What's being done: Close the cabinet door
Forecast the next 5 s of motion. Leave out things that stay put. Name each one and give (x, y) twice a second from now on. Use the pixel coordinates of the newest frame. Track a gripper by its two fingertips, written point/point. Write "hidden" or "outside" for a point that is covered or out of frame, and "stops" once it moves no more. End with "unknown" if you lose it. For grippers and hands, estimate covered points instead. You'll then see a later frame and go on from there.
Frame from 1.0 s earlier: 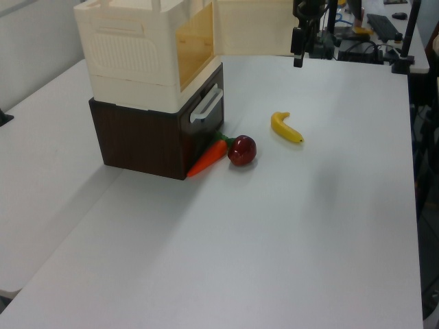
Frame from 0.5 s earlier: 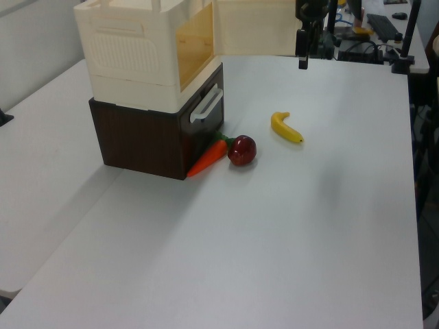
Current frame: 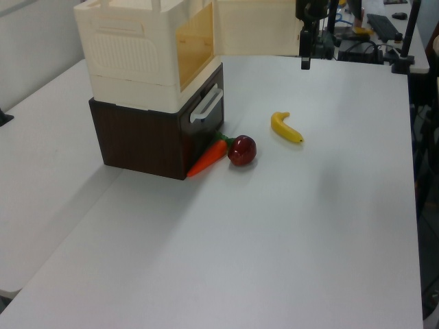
cream cabinet door with orange handle: (260, 27) (260, 27) (260, 27) (260, 27) (260, 27) (260, 27) (245, 39) (199, 44) stops
black robot gripper: (305, 69)/(306, 66) (307, 67)/(308, 64) (307, 64)/(307, 61) outside outside outside (245, 26)/(247, 24) (222, 38)/(223, 36) (207, 42)/(209, 40) (215, 55)/(217, 53) (252, 68)/(253, 65)

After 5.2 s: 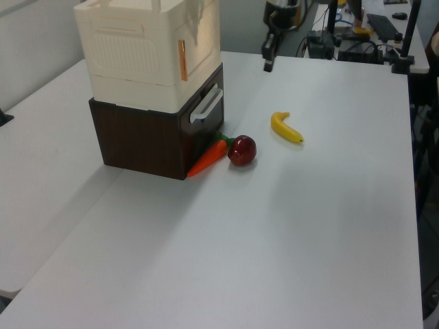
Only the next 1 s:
black robot gripper: (267, 71)/(268, 69) (308, 51)/(309, 48) (319, 45)/(319, 43)

